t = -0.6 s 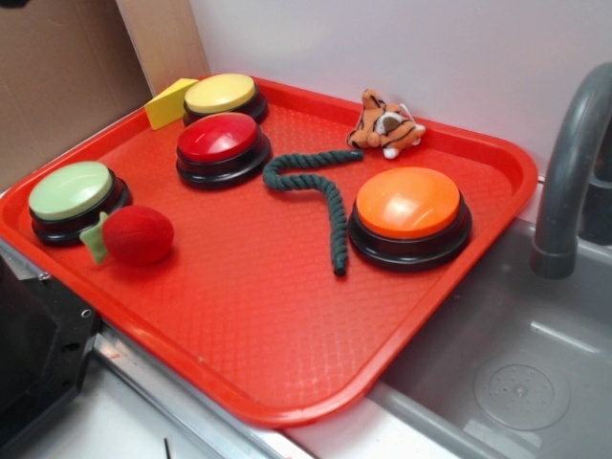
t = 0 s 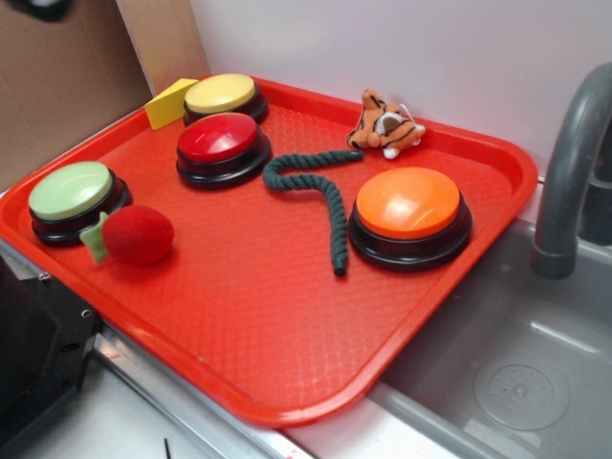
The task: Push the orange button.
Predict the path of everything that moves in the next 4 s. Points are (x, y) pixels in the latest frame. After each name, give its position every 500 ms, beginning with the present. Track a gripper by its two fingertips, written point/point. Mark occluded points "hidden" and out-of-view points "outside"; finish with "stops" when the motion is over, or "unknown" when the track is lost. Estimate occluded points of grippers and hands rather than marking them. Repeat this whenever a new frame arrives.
robot's right gripper: (49, 6)/(94, 32) (348, 48)/(362, 104) (371, 59)/(388, 115) (377, 108)/(396, 160) (390, 158)/(411, 210) (402, 170)/(428, 221) (386, 151)/(411, 202) (378, 140)/(404, 189) (372, 116)/(400, 163)

